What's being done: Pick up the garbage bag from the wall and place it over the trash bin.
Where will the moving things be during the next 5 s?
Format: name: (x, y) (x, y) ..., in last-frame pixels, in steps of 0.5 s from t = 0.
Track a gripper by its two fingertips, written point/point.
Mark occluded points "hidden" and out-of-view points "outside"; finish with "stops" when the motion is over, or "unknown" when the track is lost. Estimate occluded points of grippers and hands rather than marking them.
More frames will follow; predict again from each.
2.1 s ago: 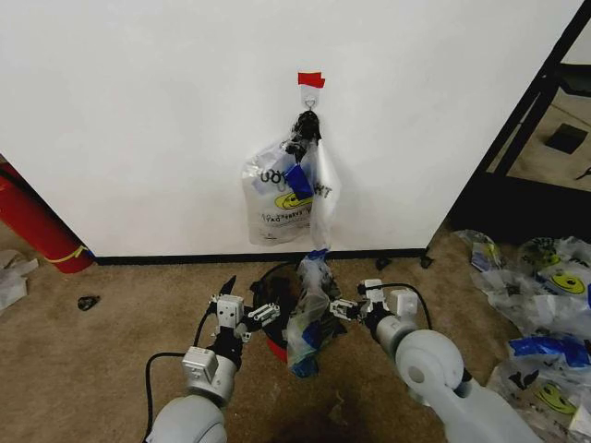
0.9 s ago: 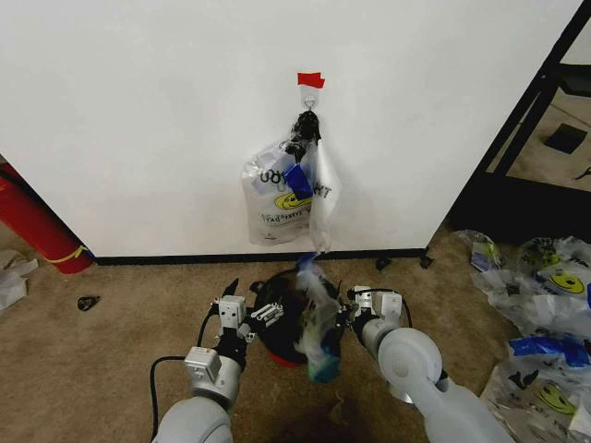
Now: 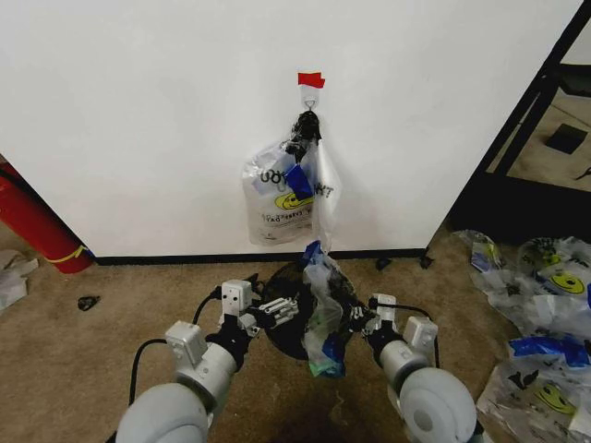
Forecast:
clear plastic garbage bag with blue tape: (326, 310) (343, 309) (347, 309) (348, 309) (344, 309) (334, 309) (320, 306) (318, 304) (323, 304) stops
red trash bin with black rim: (308, 311) (321, 309) (328, 310) (329, 310) (328, 311) (324, 318) (315, 319) (315, 312) (322, 305) stops
robot's left gripper: (256, 275)/(296, 280) (285, 256)/(324, 265) (316, 265)/(346, 273) (325, 272)/(334, 275) (320, 268)/(321, 268) (293, 256)/(293, 256) (270, 253)/(270, 253) (255, 271)/(255, 271) (251, 269)/(256, 270) (268, 271)/(299, 284) (314, 305)/(348, 331)
robot's right gripper: (349, 299)/(348, 299) (363, 299)/(362, 299) (369, 300)/(368, 300) (368, 300)/(368, 300) (369, 301)/(369, 300) (367, 301)/(367, 301) (356, 304)/(355, 304) (361, 288)/(360, 288) (367, 287)/(366, 287) stops

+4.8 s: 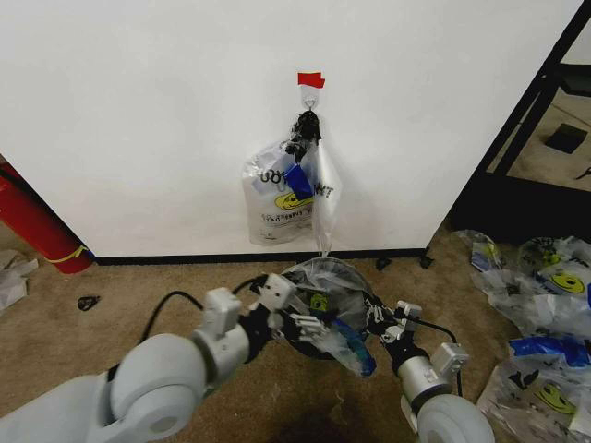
clear plastic garbage bag with blue tape: (324, 308) (323, 307) (322, 306) (325, 303) (326, 300) (324, 296) (322, 293) (323, 293) (323, 293) (327, 292) (333, 291)
red trash bin with black rim: (324, 308) (324, 307) (323, 306) (329, 301) (333, 297) (332, 294) (331, 291) (331, 290) (332, 290) (335, 289) (339, 288)
robot's left gripper: (305, 289)/(341, 316) (319, 312)/(348, 332) (323, 316)/(332, 322) (313, 324)/(313, 324) (302, 336)/(303, 336) (294, 337)/(294, 337) (290, 328)/(290, 328) (277, 330)/(281, 331) (253, 328)/(276, 335) (236, 314)/(272, 328) (266, 296)/(291, 306)
robot's right gripper: (366, 291)/(366, 291) (367, 290)/(367, 290) (366, 290)/(365, 290) (367, 288)/(366, 288) (377, 284)/(377, 283) (378, 279)/(378, 279) (376, 280)/(376, 280) (378, 281)/(377, 281) (379, 280)/(379, 280) (387, 280)/(386, 280) (386, 278)/(386, 278)

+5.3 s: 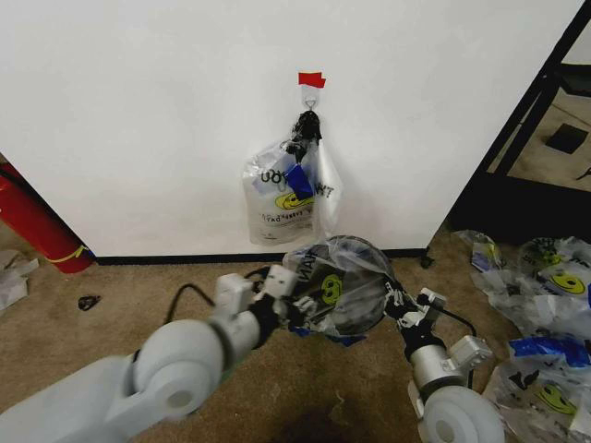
robot's left gripper: (306, 285)/(320, 292) (345, 278)/(345, 278) (359, 285)/(359, 285) (346, 288)/(346, 288) (346, 292)/(347, 292) (353, 287)/(353, 287) (354, 305)/(354, 305) (349, 291)/(349, 291) (355, 291)/(355, 291) (357, 271)/(357, 271) (351, 279)/(351, 279)

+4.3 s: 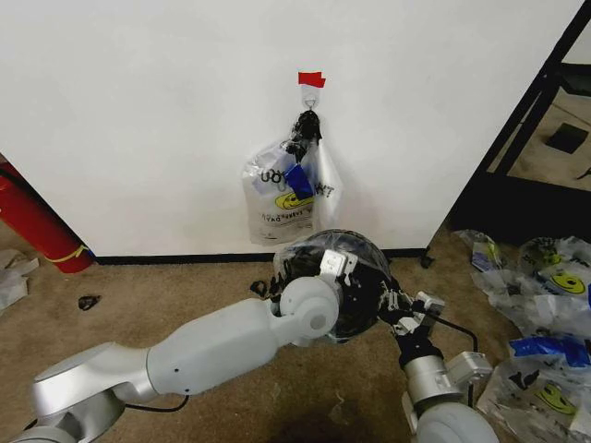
clear plastic garbage bag with blue tape: (331, 286) (330, 288) (328, 289) (326, 291) (324, 290) (322, 289) (319, 289) (323, 290) stops
robot's left gripper: (353, 277)/(354, 277) (354, 277)/(354, 277) (357, 288)/(357, 288) (364, 292)/(364, 292) (359, 279)/(359, 279) (365, 280)/(365, 280) (344, 267)/(344, 267) (353, 272)/(353, 272) (350, 283)/(350, 283) (350, 310)/(350, 310) (361, 313)/(361, 313)
robot's right gripper: (384, 272)/(383, 272) (383, 271)/(383, 271) (381, 272)/(381, 271) (378, 273)/(378, 273) (376, 273)/(375, 272) (375, 272)/(375, 272) (374, 271)/(373, 270) (373, 272)/(372, 272) (375, 278)/(374, 278) (371, 278)/(371, 278) (368, 278)/(368, 278)

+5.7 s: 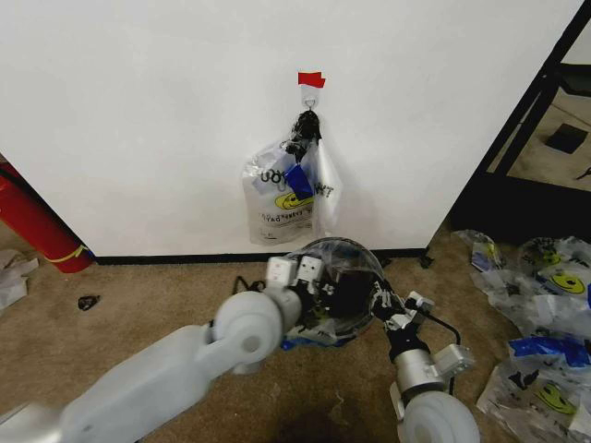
clear plastic garbage bag with blue tape: (324, 293) (322, 285) (324, 281) (327, 278) (329, 275) (327, 277) (324, 278) (321, 278) stops
red trash bin with black rim: (332, 290) (331, 284) (334, 281) (337, 278) (339, 276) (335, 277) (331, 279) (327, 279) stops
robot's left gripper: (327, 279)/(332, 280) (268, 259)/(294, 260) (233, 283)/(258, 271) (231, 307)/(251, 296) (242, 311)/(255, 300) (257, 304)/(266, 296) (261, 301)/(262, 300) (258, 295)/(259, 295) (270, 297)/(270, 297) (261, 291)/(261, 291) (247, 302)/(259, 296)
robot's right gripper: (378, 274)/(378, 274) (376, 273)/(375, 273) (384, 273)/(384, 273) (387, 272)/(387, 271) (389, 269)/(389, 269) (386, 271)/(386, 271) (383, 269)/(383, 268) (379, 271)/(379, 270) (376, 272)/(376, 272) stops

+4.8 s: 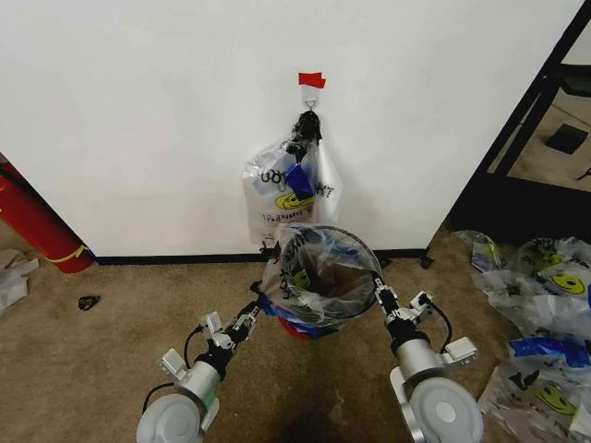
clear plastic garbage bag with blue tape: (319, 280) (319, 279) (319, 283) (310, 292) (294, 306) (281, 317) stops
red trash bin with black rim: (324, 281) (328, 282) (328, 285) (318, 295) (300, 307) (286, 317) stops
robot's left gripper: (254, 303)/(261, 300) (238, 307)/(257, 299) (243, 315)/(266, 311) (215, 286)/(248, 288) (209, 293)/(247, 298) (211, 291)/(248, 295) (214, 291)/(251, 295) (214, 289)/(251, 292) (212, 289)/(251, 292) (203, 288)/(247, 292) (203, 291)/(249, 296)
robot's right gripper: (375, 273)/(374, 273) (377, 274)/(377, 274) (379, 274)/(378, 274) (361, 283)/(361, 283) (330, 291)/(330, 291) (333, 301)/(325, 293) (343, 311)/(326, 293) (349, 323)/(326, 310) (363, 311)/(333, 306) (447, 304)/(398, 303) (464, 305)/(409, 301)

